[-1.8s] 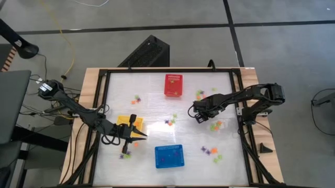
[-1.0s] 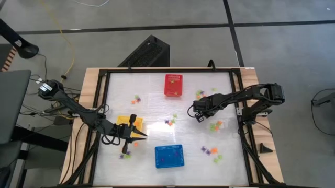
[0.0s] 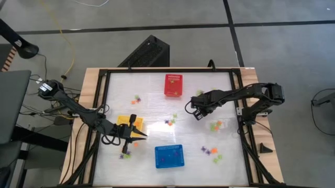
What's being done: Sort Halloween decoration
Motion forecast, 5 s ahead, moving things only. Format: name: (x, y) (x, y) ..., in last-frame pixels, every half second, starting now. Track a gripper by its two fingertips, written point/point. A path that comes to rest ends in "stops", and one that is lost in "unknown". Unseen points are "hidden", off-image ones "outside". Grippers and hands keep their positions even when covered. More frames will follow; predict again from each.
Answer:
orange toy spider: hidden hidden hidden hidden hidden (166, 122) (151, 125) (136, 127) hidden (136, 130) (136, 130)
robot's left gripper: (147, 136)/(146, 139) (147, 136)/(146, 139) (147, 136)/(146, 139) (147, 136)/(146, 139) (147, 136)/(146, 139) (147, 136)/(146, 139) (147, 136)/(147, 138) (147, 136)/(147, 138) (147, 136)/(147, 138) (147, 136)/(146, 138) (145, 131)/(145, 131)
robot's right gripper: (204, 113)/(207, 110) (202, 113)/(206, 110) (202, 113)/(204, 112) (201, 114)/(203, 113) (190, 118)/(191, 116) (172, 122)/(173, 120) (146, 127)/(147, 125) (133, 130)/(134, 127) (135, 129)/(136, 123) (167, 116)/(168, 110) (193, 97)/(196, 93)

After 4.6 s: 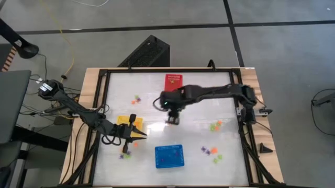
robot's left gripper: (147, 136)/(147, 138) (144, 128)/(144, 128) (146, 124)/(146, 124) (151, 123)/(151, 123) stops
robot's right gripper: (174, 112)/(175, 106) (199, 94)/(202, 92) (211, 90)/(214, 89) (212, 90)/(216, 88) (215, 91)/(217, 90) (215, 91)/(216, 91) (209, 88)/(210, 88) (205, 90)/(207, 89) (204, 95)/(209, 91) (206, 94)/(207, 93) (206, 91)/(207, 90)

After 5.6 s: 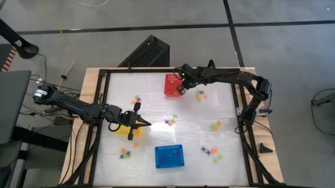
robot's left gripper: (151, 124)/(151, 124) (151, 124)/(151, 124) (151, 124)/(151, 124) (149, 127)/(149, 127) (129, 149)/(129, 149) (123, 147)/(123, 150) (123, 162)/(121, 167) (122, 160)/(120, 165) (123, 156)/(122, 160) stops
robot's right gripper: (182, 85)/(182, 84) (172, 82)/(174, 81) (171, 89)/(175, 85) (172, 123)/(174, 118) (176, 137)/(176, 132) (179, 146)/(179, 141) stops

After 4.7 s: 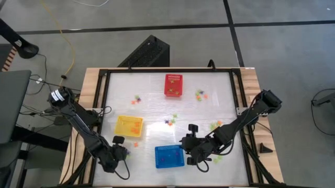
purple toy spider: hidden hidden hidden (144, 159) (160, 159) (164, 158) stops
robot's left gripper: (124, 155)/(122, 160) (123, 155)/(121, 159) (122, 159)/(122, 159) (137, 158)/(137, 158) (163, 159)/(163, 160) (164, 152)/(162, 158) (139, 149)/(138, 154) (138, 145)/(137, 150) (137, 145)/(137, 149) (138, 148)/(138, 148) (140, 146)/(140, 146)

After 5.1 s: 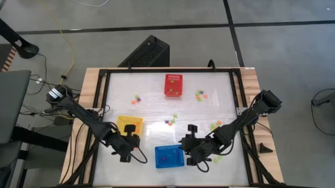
robot's left gripper: (139, 146)/(139, 146) (138, 147)/(136, 151) (138, 146)/(137, 150) (138, 145)/(137, 150) (138, 145)/(137, 151) (137, 146)/(136, 151) (138, 147)/(138, 147) (139, 135)/(139, 135) (135, 122)/(135, 122) (133, 126)/(133, 131) (130, 151)/(128, 156)

